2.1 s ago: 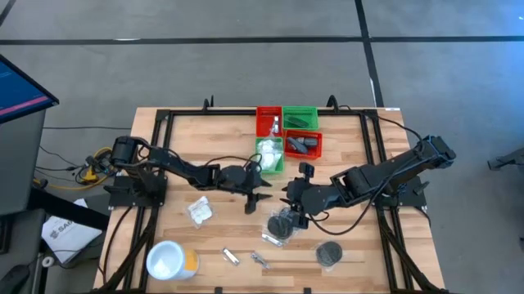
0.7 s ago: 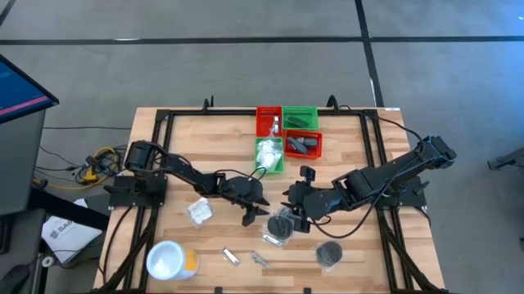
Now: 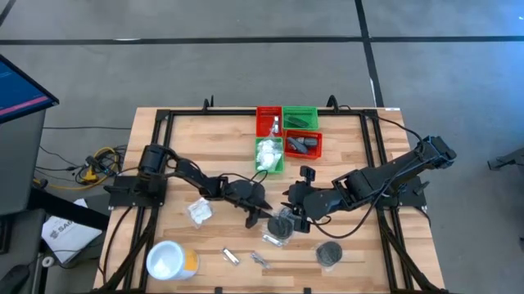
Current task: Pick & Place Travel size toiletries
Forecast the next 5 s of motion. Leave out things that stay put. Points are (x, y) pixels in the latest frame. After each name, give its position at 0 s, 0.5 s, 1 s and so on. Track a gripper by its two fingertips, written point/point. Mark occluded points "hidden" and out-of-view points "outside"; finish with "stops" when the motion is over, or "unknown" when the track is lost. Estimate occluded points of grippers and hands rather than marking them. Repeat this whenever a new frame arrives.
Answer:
black round pad in clear wrapper: (280, 227) (282, 231) (281, 233) (280, 231) (282, 223) (283, 213) (282, 205) (281, 200) (280, 198) stops
robot's left gripper: (271, 211)/(271, 218) (274, 217)/(273, 224) (272, 222)/(272, 222) (271, 220)/(271, 220) (272, 214)/(272, 214) (271, 205)/(271, 205) (272, 198)/(272, 198) (267, 193)/(267, 193) (267, 193)/(267, 193) (268, 191)/(268, 191) (268, 183)/(268, 187)

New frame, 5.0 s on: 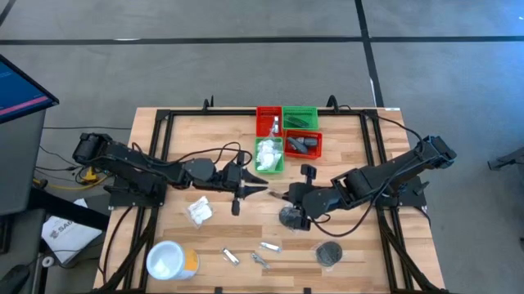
black round pad in clear wrapper: (281, 196) (283, 183) (291, 161) (293, 139) (296, 125) (297, 118) stops
robot's right gripper: (283, 196)/(283, 195) (285, 183)/(285, 182) (286, 161)/(287, 160) (291, 138)/(291, 138) (294, 123)/(294, 122) (299, 117)/(300, 116) (303, 111)/(304, 110) (303, 111)/(304, 109) stops

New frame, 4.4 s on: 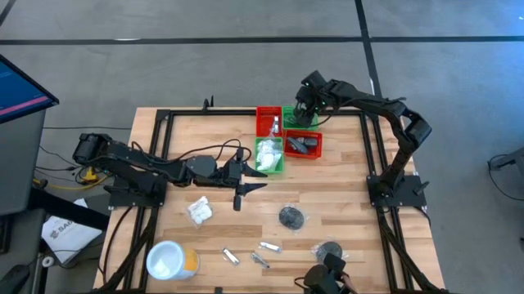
robot's left gripper: (268, 177)/(268, 184) (268, 177)/(268, 184) (268, 177)/(268, 184) (268, 177)/(268, 184) (268, 177)/(268, 184) (267, 178)/(267, 185) (267, 180)/(267, 188) (265, 194)/(264, 202) (263, 204)/(262, 212) stops
robot's right gripper: (301, 114)/(305, 107) (300, 114)/(306, 106) (295, 121)/(299, 113) (293, 142)/(297, 133) (289, 165)/(291, 157) (291, 191)/(291, 181) (288, 217)/(287, 207) (288, 240)/(287, 229) (279, 257)/(279, 247) stops

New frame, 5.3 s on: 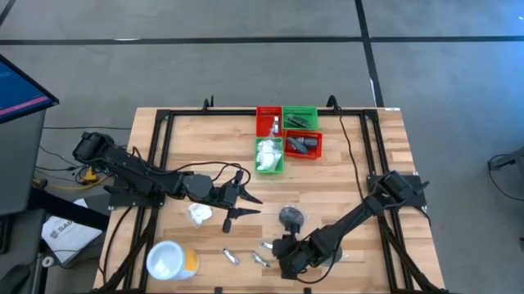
wrapped silver nail clipper: (271, 247) (269, 249) (268, 248) (270, 247) (272, 236) (270, 223) (268, 216) (267, 213) (265, 210) (264, 210) (261, 208)
robot's right gripper: (276, 254)/(277, 246) (275, 253)/(276, 247) (276, 251)/(276, 249) (277, 250)/(277, 248) (278, 238)/(279, 235) (278, 225)/(278, 222) (276, 217)/(277, 215) (273, 212)/(273, 209) (273, 212)/(273, 209) (272, 212)/(273, 209) (268, 211)/(269, 208)

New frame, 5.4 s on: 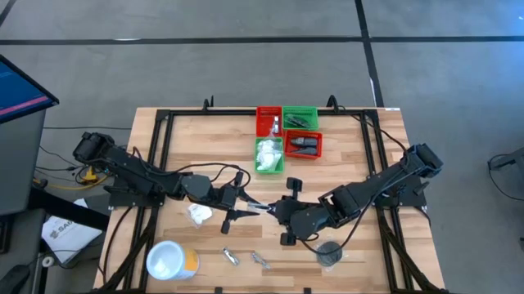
wrapped silver nail clipper: (259, 207) (257, 207) (256, 207) (255, 206) (257, 203) (258, 202) (259, 192) (260, 165) (260, 140) (260, 126) (262, 121)
robot's left gripper: (263, 205)/(261, 213) (262, 205)/(261, 213) (264, 201)/(262, 209) (265, 202)/(263, 210) (264, 204)/(264, 207) (264, 202)/(264, 205) (265, 193)/(264, 195) (265, 163)/(265, 166) (263, 138)/(264, 140) (265, 124)/(266, 125) (266, 117)/(268, 119)
robot's right gripper: (267, 209)/(268, 206) (266, 209)/(266, 206) (265, 209)/(266, 206) (265, 209)/(265, 206) (265, 209)/(266, 204) (266, 209)/(267, 200) (274, 208)/(276, 193) (279, 208)/(282, 195) (279, 208)/(282, 195) (277, 200)/(280, 188) (278, 195)/(281, 184)

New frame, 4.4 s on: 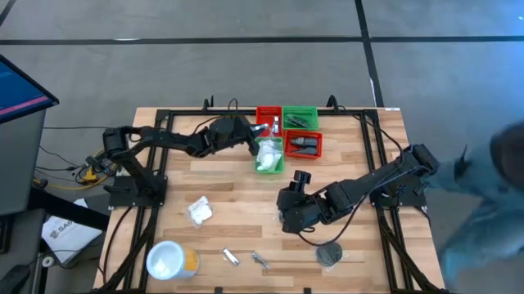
wrapped silver nail clipper: (260, 127) (261, 122) (263, 118) (263, 114) (265, 116) (266, 122) (267, 127) stops
robot's left gripper: (263, 126)/(264, 128) (267, 117)/(268, 119) (266, 118)/(268, 119) (265, 112)/(267, 113) (266, 112)/(268, 114) (265, 112)/(270, 115) (270, 129)/(273, 134) (259, 150)/(260, 156) (256, 167)/(256, 173) (257, 178)/(256, 185) (257, 181)/(256, 188)
robot's right gripper: (278, 202)/(281, 191) (278, 195)/(281, 184) (277, 193)/(281, 182) (277, 192)/(280, 181) (277, 191)/(280, 181) (277, 190)/(280, 180) (277, 192)/(280, 181) (277, 194)/(280, 184) (289, 205)/(292, 196) (305, 217)/(308, 209) (308, 219)/(310, 211)

